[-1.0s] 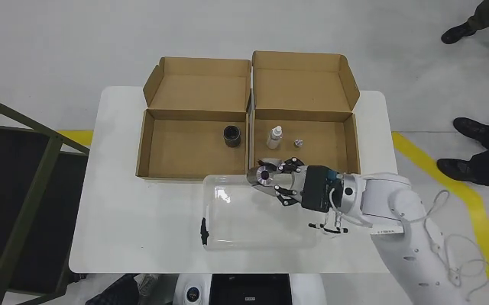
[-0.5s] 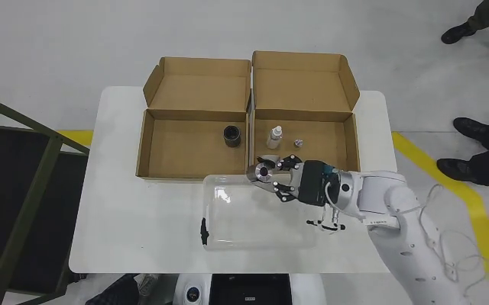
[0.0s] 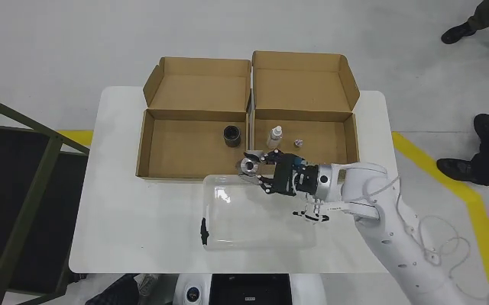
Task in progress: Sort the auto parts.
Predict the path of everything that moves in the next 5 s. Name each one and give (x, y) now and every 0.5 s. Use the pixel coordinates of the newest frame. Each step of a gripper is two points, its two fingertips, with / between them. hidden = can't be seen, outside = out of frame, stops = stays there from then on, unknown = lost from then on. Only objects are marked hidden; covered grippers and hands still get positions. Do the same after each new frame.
silver metal bushing: (248, 165) (233, 156) (225, 152) hidden hidden hidden hidden hidden (225, 158) stops
robot's right gripper: (239, 174)/(243, 157) (225, 162)/(229, 147) (219, 157)/(222, 144) (217, 159)/(220, 146) (218, 161)/(220, 149) (219, 162)/(221, 150) (219, 164)/(222, 148) (209, 161)/(212, 142) (234, 159)/(242, 135) (288, 158)/(312, 122) (327, 167)/(367, 128)

